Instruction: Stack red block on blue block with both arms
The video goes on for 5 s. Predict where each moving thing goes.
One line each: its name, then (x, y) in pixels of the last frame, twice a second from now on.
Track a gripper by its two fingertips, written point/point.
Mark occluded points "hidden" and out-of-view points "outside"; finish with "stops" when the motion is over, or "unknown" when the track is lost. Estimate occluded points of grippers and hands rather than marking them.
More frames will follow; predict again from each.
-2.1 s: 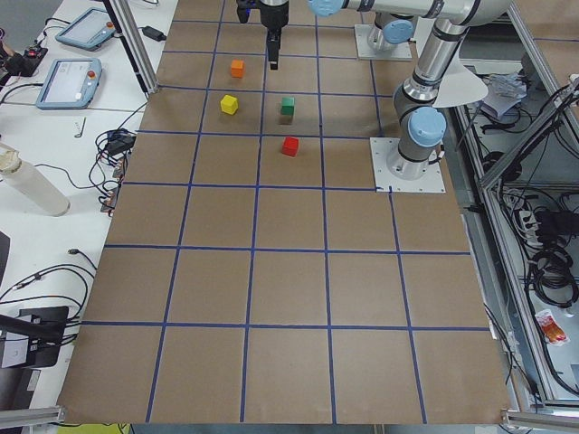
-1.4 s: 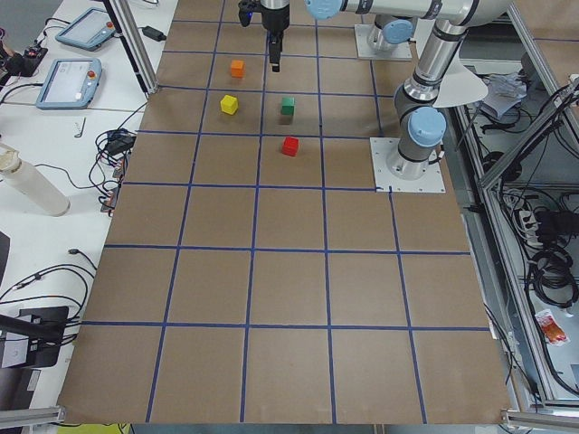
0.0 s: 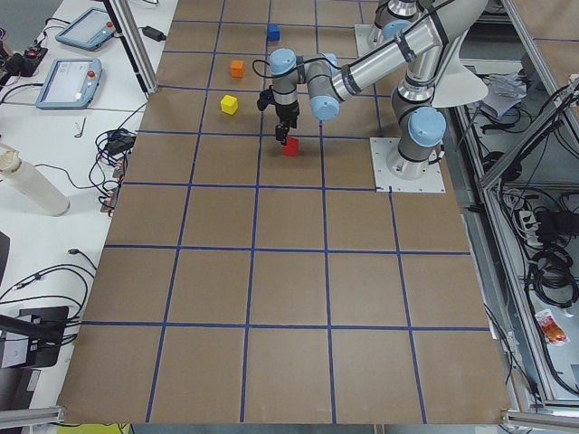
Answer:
red block: (290, 146) (290, 146) (284, 131) (274, 107) (265, 86) (262, 86) (259, 86) stops
robot's left gripper: (285, 144)/(294, 128) (286, 153)/(294, 137) (287, 153)/(290, 142) (274, 128)/(277, 118) (264, 89)/(266, 80) (257, 86)/(259, 77) (258, 90)/(260, 82) (247, 86)/(251, 71) (231, 57)/(236, 40) (235, 37)/(239, 19) (235, 36)/(240, 18)
robot's right gripper: outside outside outside outside outside outside outside outside outside (269, 16)/(271, 3) (257, 43)/(261, 30)

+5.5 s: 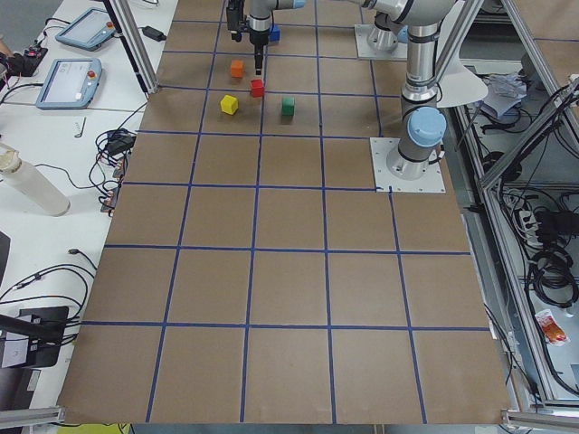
red block: (257, 88) (257, 88) (257, 88) (257, 87) (259, 75) (265, 47) (270, 25) stops
robot's left gripper: (236, 39)/(240, 21) (240, 46)/(245, 29) (247, 62)/(252, 46) (249, 63)/(255, 47) (253, 65)/(259, 49) (255, 65)/(260, 49) (254, 65)/(259, 49) (251, 64)/(256, 48) (251, 62)/(256, 45) stops
robot's right gripper: (255, 70)/(256, 56) (256, 80)/(255, 66) (258, 87)/(255, 73) (258, 88)/(254, 76) (257, 79)/(255, 71) (259, 40)/(259, 32) (272, 20)/(270, 12) stops

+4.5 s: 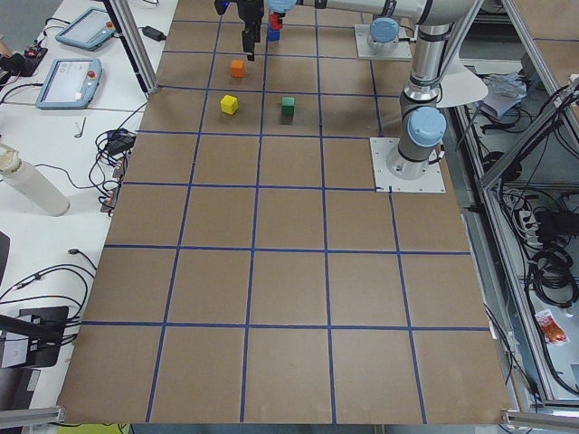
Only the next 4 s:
robot's right gripper: (277, 17)/(274, 11) (275, 18)/(272, 11) (275, 18)/(271, 10) (277, 14)/(272, 2) outside outside outside outside outside

